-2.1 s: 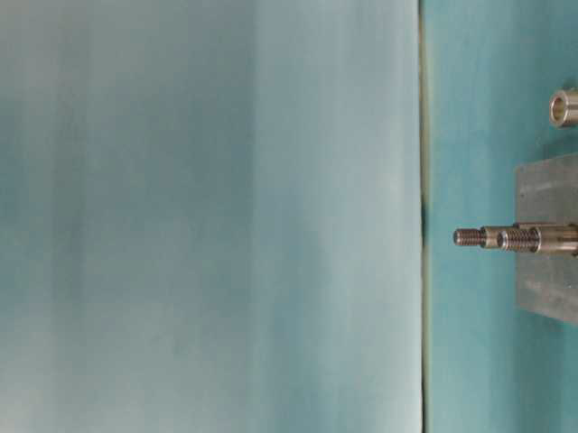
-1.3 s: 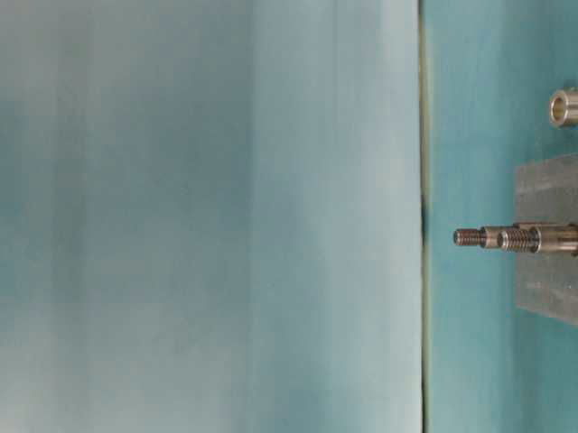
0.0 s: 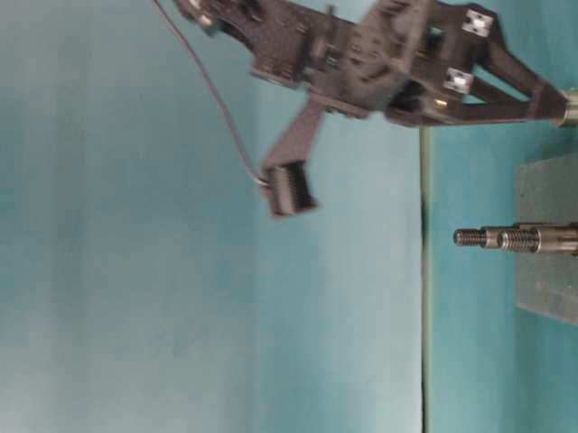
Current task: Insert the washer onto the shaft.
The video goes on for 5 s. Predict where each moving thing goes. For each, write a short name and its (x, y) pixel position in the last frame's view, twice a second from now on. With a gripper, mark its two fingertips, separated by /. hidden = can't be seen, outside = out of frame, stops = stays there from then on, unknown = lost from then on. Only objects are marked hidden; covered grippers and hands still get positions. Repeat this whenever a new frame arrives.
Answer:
small metal washer: (566, 108) (566, 108) (566, 108) (529, 128) (481, 153) (460, 184) (456, 220) (472, 237) (494, 238) (507, 237) (509, 237)
robot's right gripper: (566, 117)/(518, 122) outside/(533, 123) outside/(539, 116) (573, 114)/(548, 117) (511, 129)/(491, 130) (417, 217)/(404, 211) (440, 241)/(425, 235) (479, 243)/(460, 238) (517, 266)/(476, 247) (490, 205)/(456, 194) outside/(533, 106)

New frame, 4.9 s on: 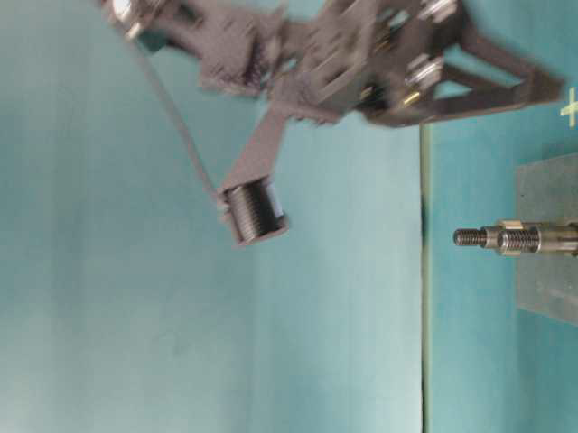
large metal washer: hidden hidden hidden hidden (535, 128) (529, 169) (521, 220) (532, 240) (548, 240) (566, 240) (566, 240)
robot's right gripper: (569, 95)/(517, 108) outside outside outside outside/(567, 111) (475, 233)/(454, 231) (506, 244)/(483, 243) (544, 252)/(517, 250) (572, 253)/(515, 243) outside/(531, 254) outside/(549, 234)

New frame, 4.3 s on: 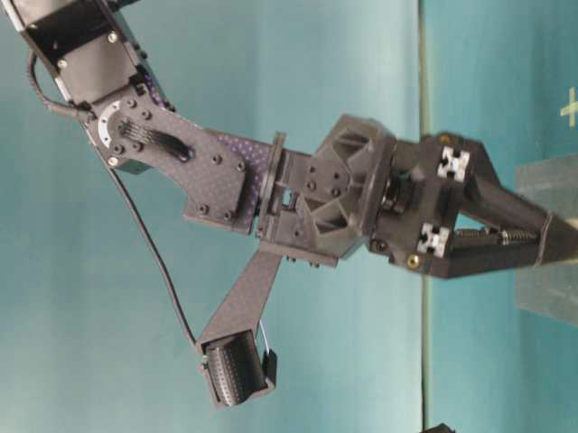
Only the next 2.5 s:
robot's left gripper: outside (415, 431)/outside outside (415, 431)/outside (414, 431)/outside (399, 421)/(400, 423)
robot's right gripper: outside/(536, 252) outside/(555, 250) (519, 211)/(480, 207) (441, 152)/(416, 157) (389, 147)/(374, 152) (366, 144)/(354, 151)

